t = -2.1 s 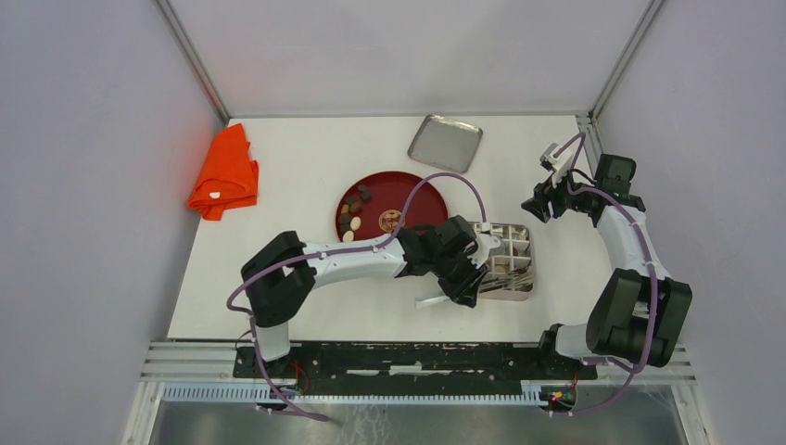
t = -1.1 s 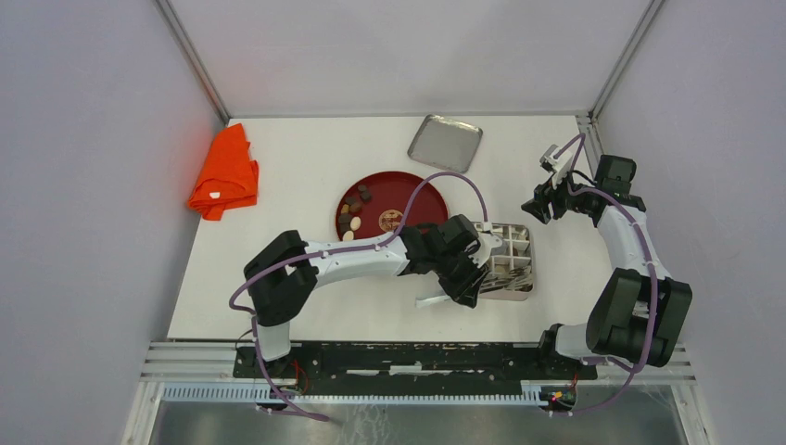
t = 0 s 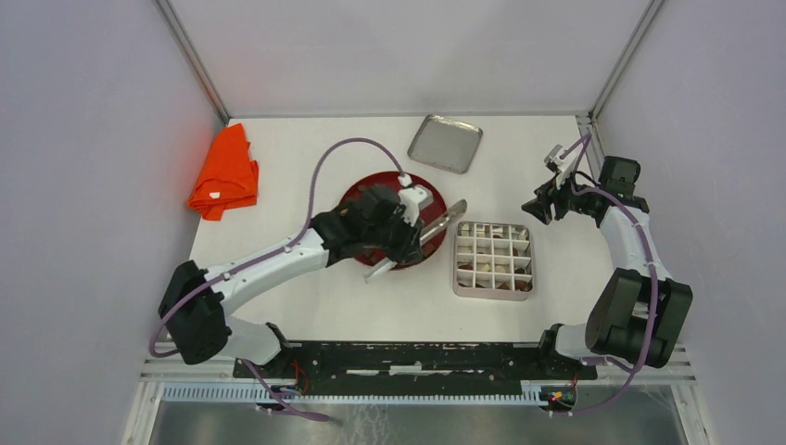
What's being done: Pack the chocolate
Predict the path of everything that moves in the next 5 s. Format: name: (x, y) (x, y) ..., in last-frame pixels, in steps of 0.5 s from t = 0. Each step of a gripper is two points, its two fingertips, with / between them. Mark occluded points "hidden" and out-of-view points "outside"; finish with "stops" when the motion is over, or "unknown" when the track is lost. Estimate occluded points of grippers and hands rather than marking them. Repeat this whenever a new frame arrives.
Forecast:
metal tongs: (416, 241) (330, 216) (301, 213) (302, 220) stops
robot's left gripper: (415, 251)/(421, 255) (332, 217)/(339, 217) (302, 220)/(308, 218) (306, 232)/(312, 229) (303, 231)/(317, 225) (299, 234)/(317, 226) (296, 225)/(321, 214) (312, 186)/(337, 181) (325, 186)/(346, 183) (324, 192)/(346, 190) (322, 193)/(346, 191)
robot's right gripper: (523, 206)/(535, 191) (523, 206)/(534, 191) (522, 206)/(533, 192) (521, 207)/(533, 192) (521, 208)/(532, 193) (521, 209)/(532, 194) (520, 210)/(531, 195) (506, 200)/(520, 170) (458, 149)/(465, 129) (454, 171)/(459, 157) (451, 174)/(455, 165)

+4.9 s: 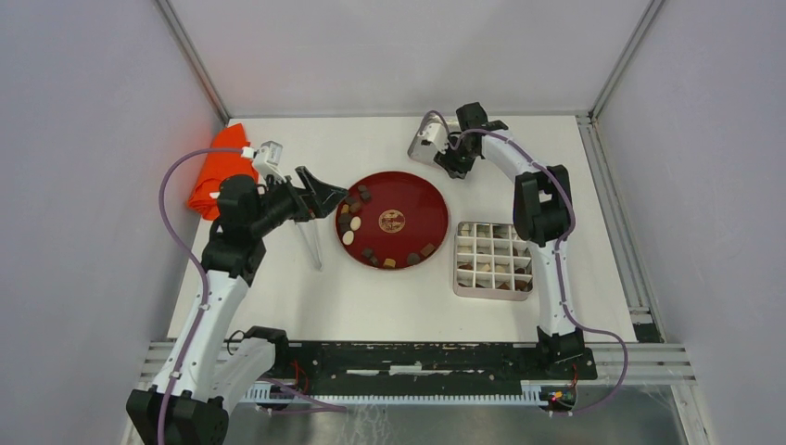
pink tin lid with rabbit picture: (445, 144) (445, 144) (445, 146) (440, 161) (441, 189) (447, 193) (446, 193) (457, 178) (455, 149) (429, 143) (411, 169)
robot's left gripper: (323, 193)/(346, 190) (321, 195)/(345, 192) (327, 195)/(349, 194) (364, 196)/(382, 213) (395, 191)/(412, 220) (427, 198)/(435, 229) (436, 192)/(441, 209) (448, 187)/(449, 189) (440, 166)/(442, 168) (402, 171)/(404, 173) (394, 191)/(396, 192)
robot's right gripper: (452, 176)/(456, 166) (452, 171)/(452, 171) (460, 165)/(460, 165) (462, 164)/(462, 164) (460, 199)/(460, 199) (461, 207)/(461, 207) (461, 206)/(461, 206) (470, 191)/(471, 190) (491, 167)/(503, 131) (503, 192)/(520, 149) (493, 228)/(506, 189)

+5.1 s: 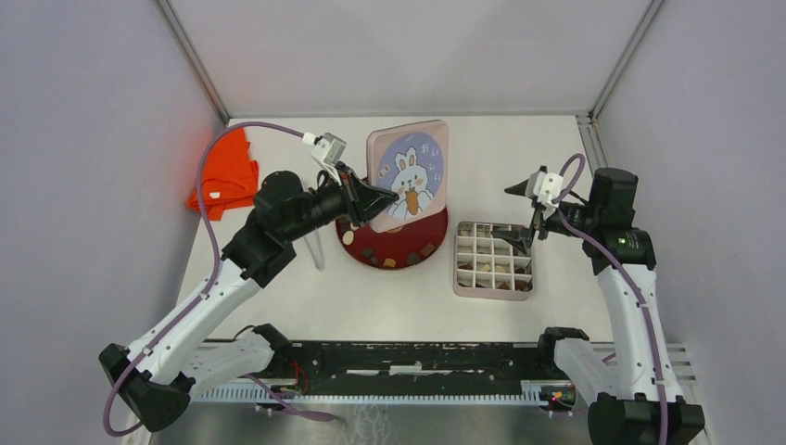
pink tin lid with rabbit picture: (408, 175) (416, 184) (423, 188) (430, 192) (436, 187) (435, 181) (433, 177) (443, 175) (457, 191) (477, 224) (482, 241)
robot's left gripper: (396, 192)/(397, 194) (402, 199)/(404, 200) (412, 204)/(413, 205) (415, 207)/(416, 208) (419, 208)/(419, 209) (407, 187)/(407, 187) (412, 191)/(413, 192) (417, 189)/(417, 191) (376, 180)/(393, 188) (376, 221)/(393, 226) (405, 244)/(422, 248)
robot's right gripper: (492, 229)/(505, 190) (490, 230)/(502, 191) (484, 232)/(493, 195) (480, 231)/(486, 196) (479, 230)/(486, 196) (483, 227)/(493, 194) (459, 200)/(464, 176) (457, 191)/(457, 190) (478, 206)/(479, 205) (489, 238)/(490, 237) (492, 253)/(493, 253)

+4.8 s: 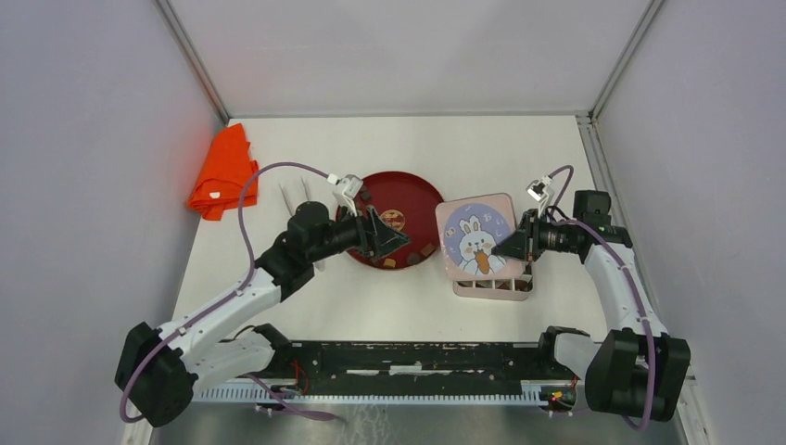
pink tin lid with rabbit picture: (480, 236) (483, 247) (487, 251) (491, 253) (494, 254) stops
robot's left gripper: (393, 232)/(409, 237) (415, 257)/(433, 260) (435, 264)/(453, 266) (450, 265)/(467, 268) (454, 264)/(471, 267) (457, 261)/(474, 264) (459, 257)/(476, 261) stops
robot's right gripper: (492, 249)/(493, 248) (494, 259)/(495, 259) (499, 261)/(501, 261) (503, 263)/(508, 263) (509, 255)/(520, 255) (519, 246)/(534, 245) (529, 257)/(536, 236) (524, 257)/(533, 227) (526, 256)/(541, 235) (523, 253)/(534, 242) (517, 250)/(529, 238)

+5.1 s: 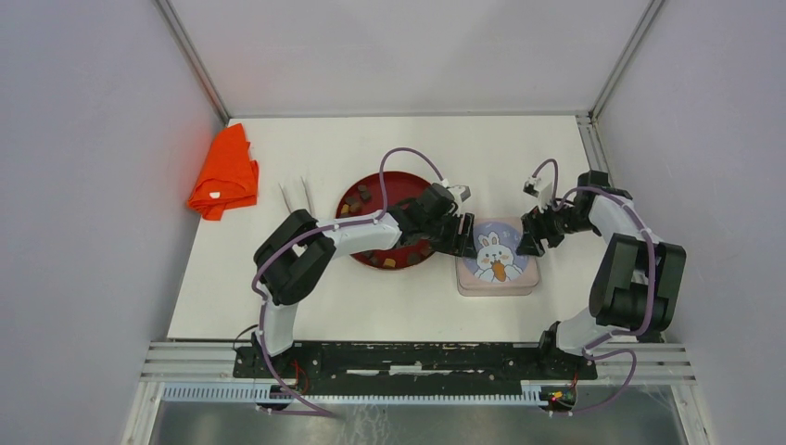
robot's left gripper: (458, 252)/(476, 256) (456, 250)/(475, 254) (456, 249)/(475, 253) (452, 235)/(473, 239) (426, 201)/(454, 211) (417, 212)/(442, 222) (425, 218)/(448, 225) (434, 240)/(458, 245) (446, 251)/(469, 255) (454, 256)/(474, 260) (458, 254)/(477, 258)
robot's right gripper: (517, 251)/(530, 237) (534, 228)/(549, 202) (509, 275)/(506, 244) (500, 275)/(496, 245) (497, 258)/(501, 228) (502, 246)/(513, 217) (521, 236)/(539, 216) (522, 245)/(540, 230) (517, 255)/(531, 244) (520, 250)/(528, 244) (532, 243)/(548, 229)

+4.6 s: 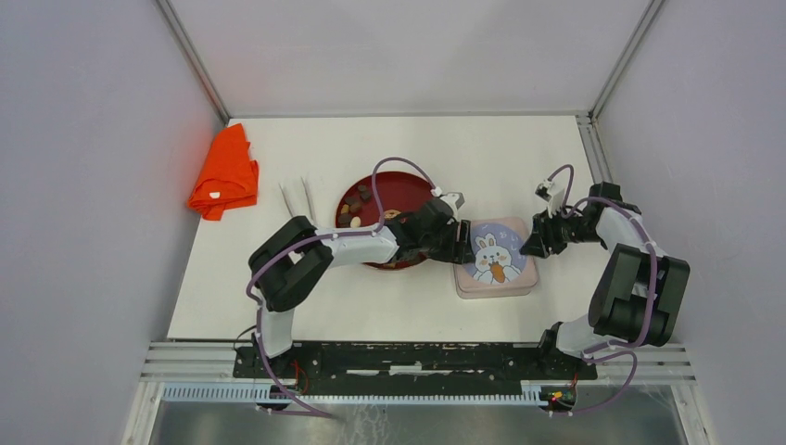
robot's left gripper: (455, 256)/(474, 259) (458, 254)/(477, 258) (459, 254)/(478, 257) (459, 253)/(480, 257) (460, 250)/(478, 254) (460, 250)/(476, 252) (464, 220)/(483, 225) (443, 199)/(460, 207) (427, 191)/(452, 204) (413, 219)/(437, 229) (405, 231)/(430, 237)
robot's right gripper: (520, 250)/(528, 244) (539, 233)/(555, 215) (526, 252)/(526, 249) (523, 263)/(524, 261) (523, 219)/(524, 216) (519, 232)/(520, 230) (515, 202)/(517, 198) (507, 208)/(509, 202) (502, 210)/(505, 202) (519, 214)/(523, 207) (535, 236)/(540, 230)

